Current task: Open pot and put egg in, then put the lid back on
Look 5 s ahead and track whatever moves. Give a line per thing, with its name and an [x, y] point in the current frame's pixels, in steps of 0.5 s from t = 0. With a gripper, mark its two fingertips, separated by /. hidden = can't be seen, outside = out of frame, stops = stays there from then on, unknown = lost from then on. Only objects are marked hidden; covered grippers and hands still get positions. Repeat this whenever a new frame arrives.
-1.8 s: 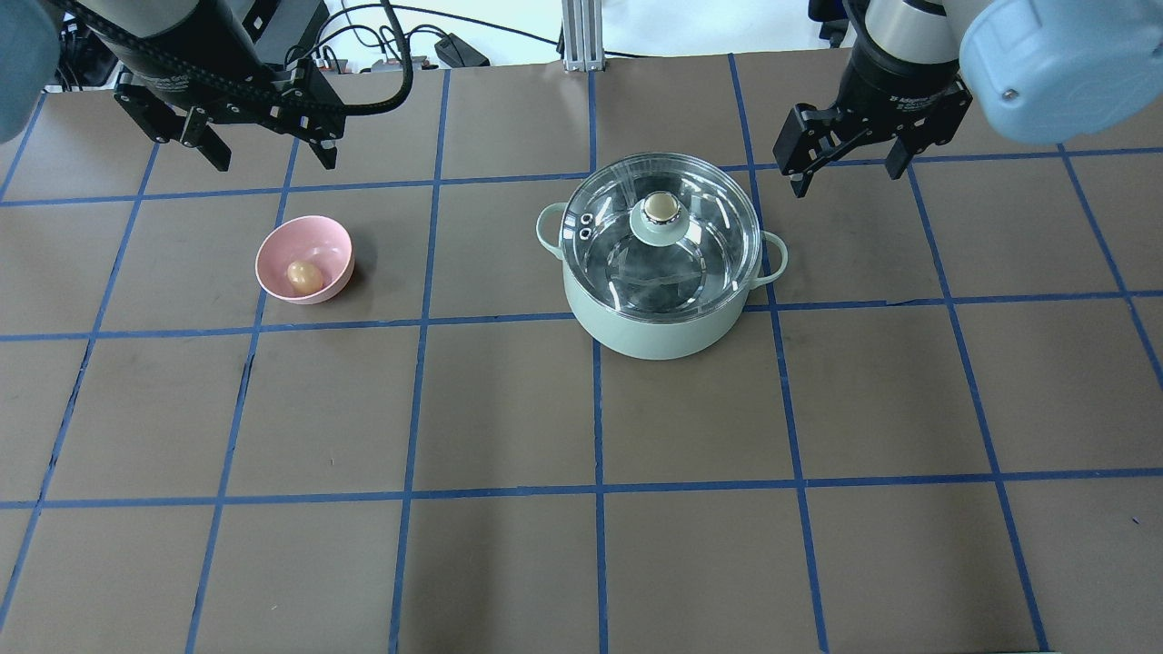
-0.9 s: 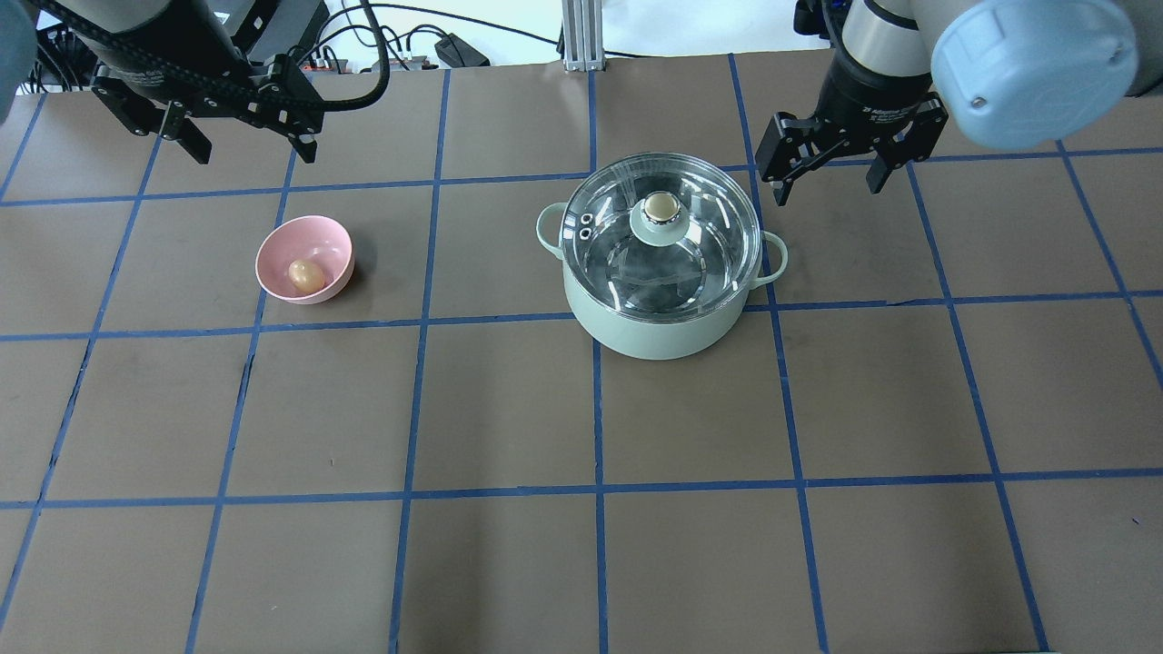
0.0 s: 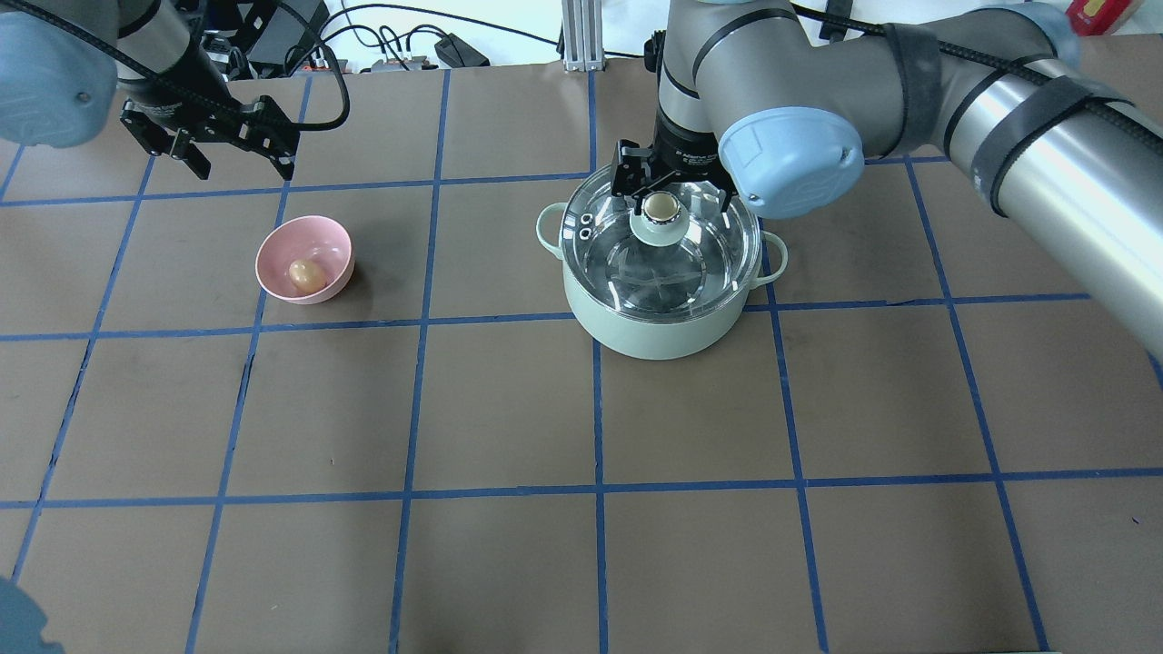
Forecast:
glass pot lid: [660, 236] [660, 236] [660, 236] [660, 236] [660, 234] [675, 212] [757, 188] [847, 166] [899, 153] stops
brown egg: [305, 274] [305, 274] [304, 275] [303, 276] [304, 275] [307, 274] [308, 272] [307, 268] [276, 234] [330, 190] [438, 180]
robot's left gripper: [214, 178]/[290, 178] [246, 229]/[314, 220] [266, 255]/[329, 244] [275, 267]/[336, 255] [281, 274]/[341, 263] [286, 281]/[346, 270] [297, 283]/[340, 275] [300, 280]/[331, 274] [267, 246]/[301, 241] [267, 190]/[305, 186] [420, 185]/[460, 184]
robot's right gripper: [635, 217]/[711, 216] [619, 229]/[692, 229] [619, 224]/[686, 223] [629, 227]/[674, 227] [632, 223]/[672, 222] [645, 204]/[685, 201] [722, 176]/[764, 172] [848, 152]/[888, 143] [877, 149]/[917, 138] stops

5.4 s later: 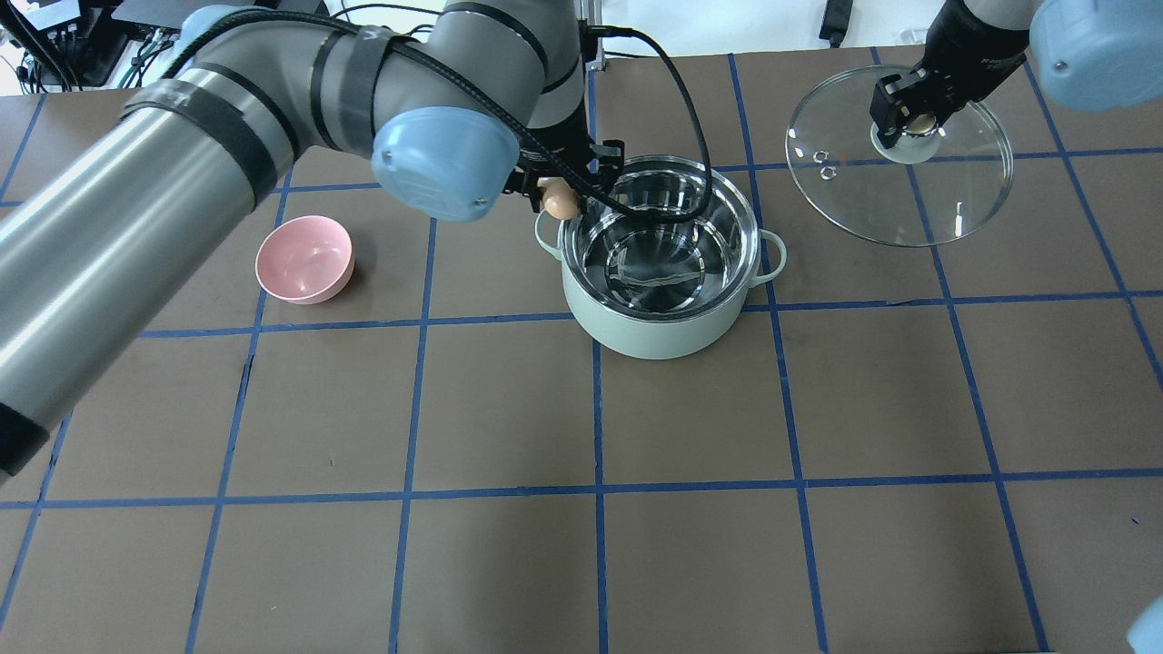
glass pot lid: [899, 154] [899, 156] [899, 158] [899, 161] [899, 163] [898, 166] [898, 169] [898, 171] [898, 173] [899, 174] [818, 189]
brown egg: [560, 198] [622, 205] [649, 231] [660, 246] [664, 256] [664, 264] [661, 272] [667, 275] stops
robot's left gripper: [537, 205]/[578, 205] [604, 207]/[642, 209] [630, 230]/[667, 231] [645, 247]/[681, 247] [648, 260]/[684, 260] [648, 265]/[683, 265] [644, 270]/[684, 270] [635, 268]/[690, 268] [629, 242]/[695, 243] [584, 188]/[661, 190] [405, 122]/[485, 117]
robot's right gripper: [877, 152]/[916, 140] [877, 153]/[916, 141] [877, 153]/[916, 142] [876, 156]/[915, 144] [876, 160]/[914, 148] [875, 162]/[914, 150] [875, 165]/[913, 154] [875, 167]/[913, 156] [875, 168]/[913, 157] [869, 171]/[908, 160] [780, 184]/[822, 177]

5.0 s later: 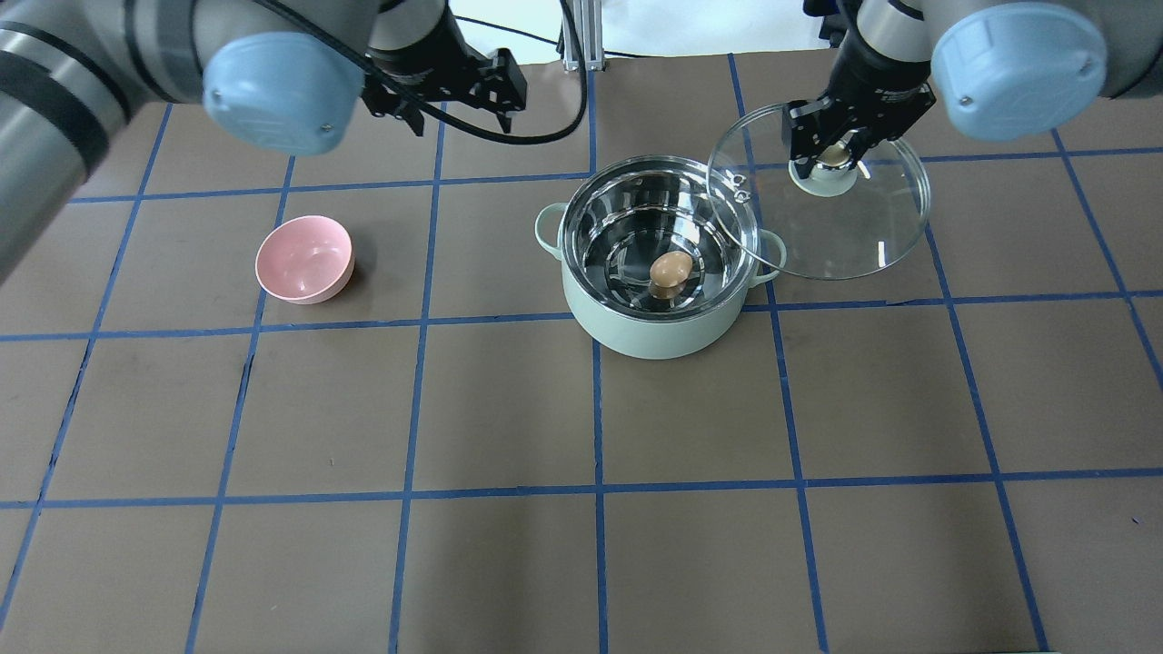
glass pot lid: [818, 189] [720, 207] [690, 223] [665, 240] stops
brown egg: [671, 271] [669, 263] [671, 266] [672, 270] [673, 271] [671, 271] [673, 274] [676, 277] [679, 282] [686, 290] [692, 298]
robot's left gripper: [405, 122]/[485, 117] [275, 99]/[366, 100] [243, 132]/[331, 134] [272, 155]/[361, 156] [275, 168]/[363, 170] stops
robot's right gripper: [780, 184]/[822, 177] [697, 194]/[740, 191] [666, 222]/[707, 220] [642, 235]/[681, 233] [639, 232]/[678, 230] [638, 232]/[678, 231] [638, 233]/[677, 232] [637, 233]/[677, 232] [636, 231]/[675, 231] stops

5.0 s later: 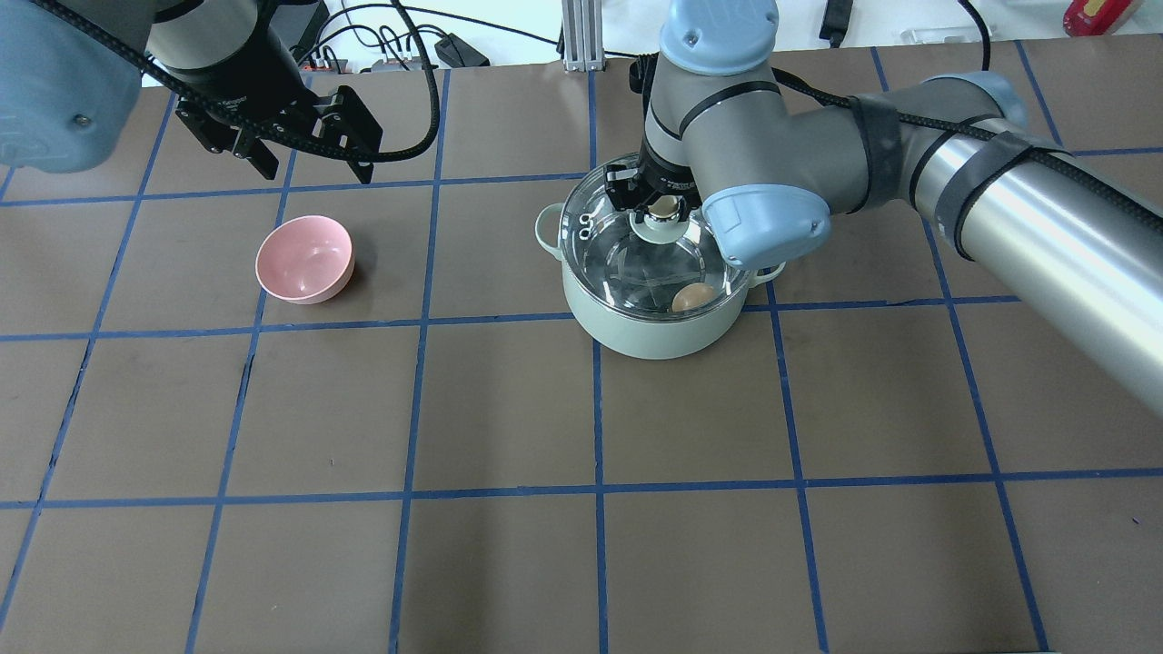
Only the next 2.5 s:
robot's right gripper: [634, 224]/[673, 223] [634, 226]/[673, 225] [624, 226]/[691, 221] [661, 218]/[742, 213] [740, 191]/[830, 187] [795, 191]/[887, 184]

